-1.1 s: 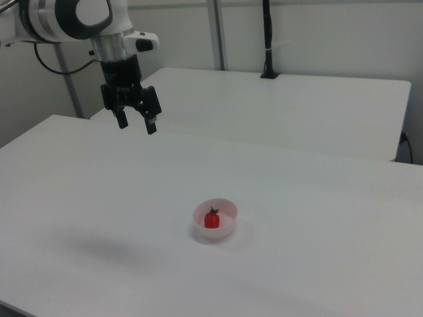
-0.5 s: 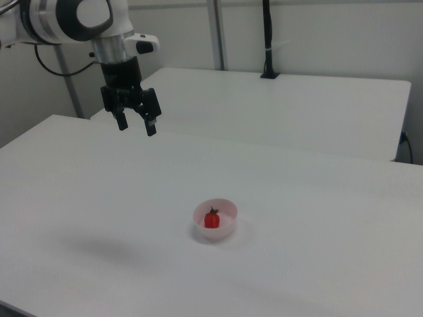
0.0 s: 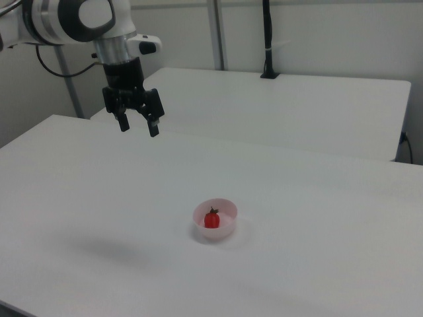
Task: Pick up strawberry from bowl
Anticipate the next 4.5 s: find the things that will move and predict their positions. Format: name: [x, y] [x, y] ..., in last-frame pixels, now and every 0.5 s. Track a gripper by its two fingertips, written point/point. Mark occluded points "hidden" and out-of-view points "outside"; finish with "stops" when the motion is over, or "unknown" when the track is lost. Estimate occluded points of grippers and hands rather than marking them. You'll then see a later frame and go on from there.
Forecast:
red strawberry: [211, 219] [211, 219] [212, 219] [213, 220] [226, 221] [242, 221] [258, 222] [267, 228] [275, 234] [282, 239]
gripper: [156, 136]/[129, 131] [202, 164]/[170, 161] [227, 201]/[198, 199] [230, 218]/[205, 217] [227, 224]/[209, 224] [230, 211]/[215, 210] [269, 222]/[253, 220] [291, 239]/[274, 237] [266, 191]/[235, 187] [168, 141]/[142, 138]

